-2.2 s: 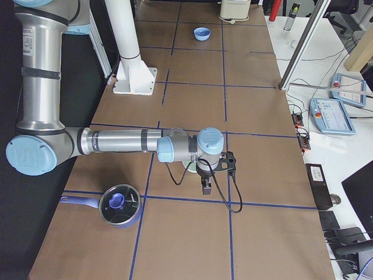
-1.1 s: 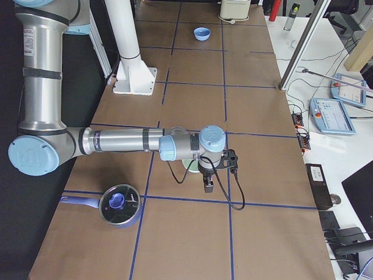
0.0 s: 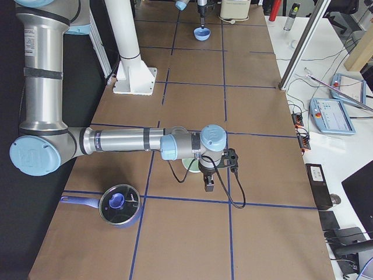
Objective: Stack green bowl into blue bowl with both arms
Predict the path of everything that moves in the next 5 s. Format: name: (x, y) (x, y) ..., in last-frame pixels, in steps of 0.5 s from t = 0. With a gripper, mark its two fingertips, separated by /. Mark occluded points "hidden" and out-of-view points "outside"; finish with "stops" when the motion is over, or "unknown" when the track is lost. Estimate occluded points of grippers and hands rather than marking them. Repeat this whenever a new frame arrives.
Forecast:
blue bowl: (202, 34) (202, 34) (205, 36) (215, 42) (210, 63) (206, 78) stops
robot's left gripper: (204, 25)/(203, 30) (202, 30)/(202, 34) (202, 33)/(202, 33) (212, 39)/(212, 39) (208, 62)/(208, 63) (203, 75)/(203, 75) (202, 75)/(202, 76) (207, 63)/(207, 68) (222, 29)/(220, 34) (215, 1)/(213, 6) outside/(205, 1)
robot's right gripper: (205, 169)/(207, 188) (205, 169)/(207, 188) (205, 169)/(207, 188) (205, 169)/(207, 188) (205, 169)/(207, 188) (205, 169)/(207, 188) (205, 169)/(207, 188) (208, 166)/(211, 185) (209, 162)/(211, 181) (209, 161)/(211, 179) (209, 154)/(210, 171)

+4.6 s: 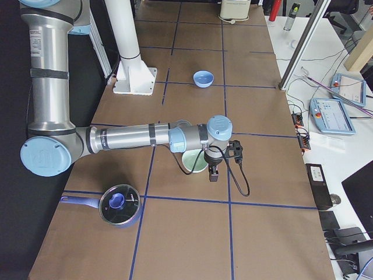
green bowl: (195, 160) (195, 160) (195, 160) (197, 157) (199, 154) (205, 126) (212, 94) (209, 85) (205, 78) stops
robot's right gripper: (210, 160)/(212, 179) (208, 154)/(209, 171) (202, 162)/(203, 178) (198, 168)/(198, 177) (200, 165)/(200, 166) (213, 129)/(213, 130) (208, 90)/(208, 91) (202, 81)/(202, 81) (200, 82)/(200, 83) (200, 82)/(200, 83) (205, 77)/(202, 83)

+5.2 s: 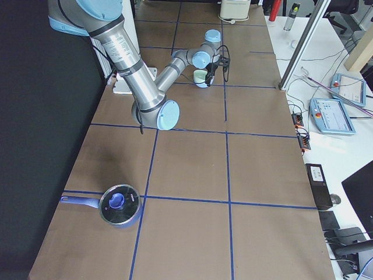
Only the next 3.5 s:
robot's right gripper: (211, 76)/(207, 85) (228, 97)/(228, 109) (226, 140)/(230, 155) (205, 173)/(210, 191) (201, 176)/(205, 195) (201, 175)/(206, 194) (203, 173)/(206, 192) (203, 172)/(207, 191)

